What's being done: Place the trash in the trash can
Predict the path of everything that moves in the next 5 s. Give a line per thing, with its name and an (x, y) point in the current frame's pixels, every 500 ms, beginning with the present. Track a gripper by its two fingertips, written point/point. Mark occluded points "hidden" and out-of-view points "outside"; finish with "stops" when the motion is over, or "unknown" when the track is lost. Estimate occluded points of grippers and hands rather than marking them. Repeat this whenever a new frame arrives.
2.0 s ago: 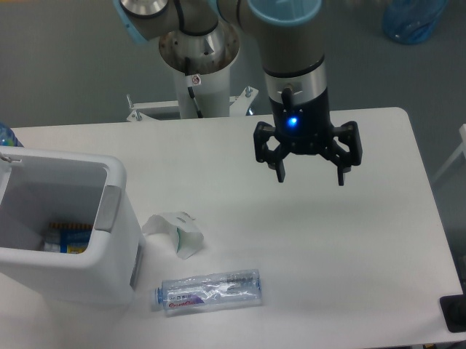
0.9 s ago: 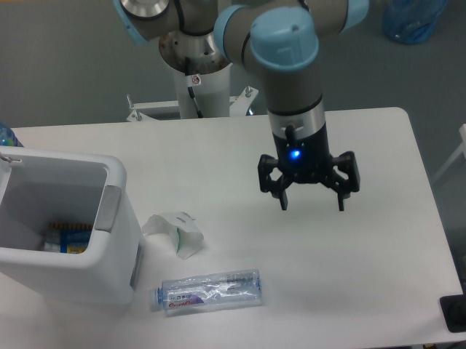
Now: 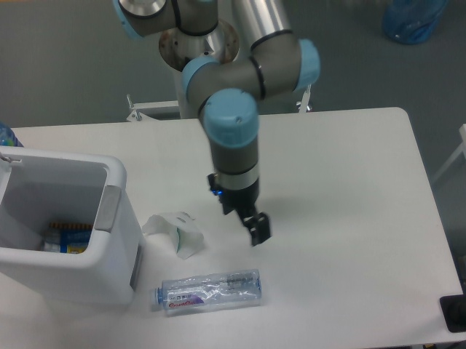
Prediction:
crumpled white plastic wrapper: (175, 233) (175, 233) (175, 233) (170, 235) (167, 239) (213, 250) (252, 257) (224, 237) (151, 198) (86, 191) (51, 191)
gripper: (256, 242)/(231, 213) (215, 247)/(200, 213) (196, 243)/(184, 210) (195, 240)/(187, 216) (193, 234)/(190, 226) (222, 229)/(220, 225) (252, 230)/(247, 226) (218, 217)/(211, 215) (110, 179)/(104, 178) (57, 166)/(57, 166) (19, 161)/(19, 161)

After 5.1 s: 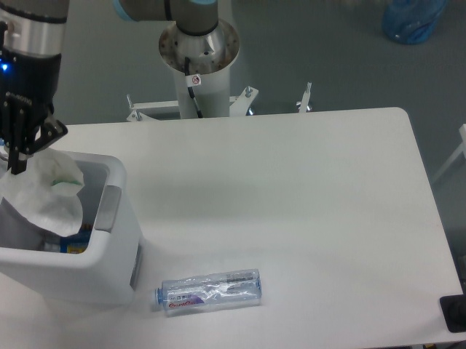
crumpled white plastic wrapper: (44, 191) (67, 234) stops
gripper: (17, 170)/(17, 170) (43, 190)/outside (129, 201)/(68, 187) (250, 239)/(193, 233) (280, 288)/(242, 260) (248, 301)/(224, 265) (210, 306)/(191, 268) (201, 300)/(184, 264) (196, 309)/(179, 272) (195, 310)/(179, 273) (194, 317)/(177, 281)

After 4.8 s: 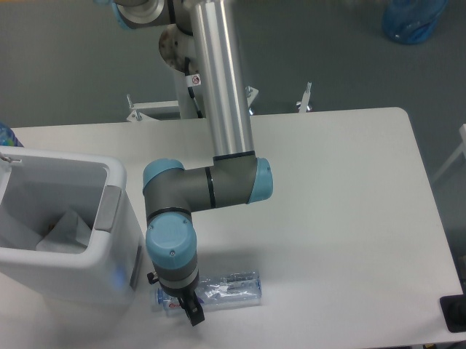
clear plastic water bottle: (209, 292) (208, 294) (207, 289) (206, 288) (207, 286) (209, 286) (217, 283) (217, 296) (186, 286) (104, 240) (58, 216)
gripper: (194, 317)/(177, 281) (193, 314)/(177, 283) (192, 312)/(178, 284) (191, 312)/(178, 286) (194, 310)/(182, 287) (193, 309)/(183, 289) (204, 308)/(192, 287) (211, 329)/(187, 312) (190, 312)/(154, 298) (104, 251)/(65, 237) (11, 230)/outside

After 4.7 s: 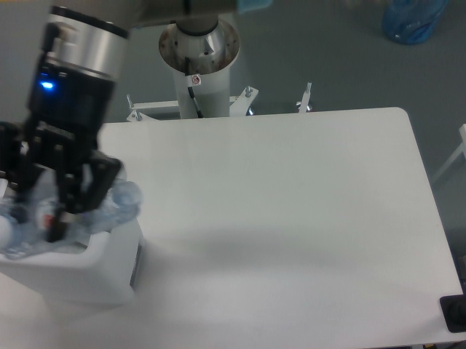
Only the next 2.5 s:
clear plastic water bottle: (66, 218) (52, 214) (38, 209) (63, 228) (75, 230) (77, 230)
gripper: (60, 234)/(21, 219) outside (2, 238)/outside (21, 244)/outside (59, 244)/(3, 216) (212, 240)/(154, 226)

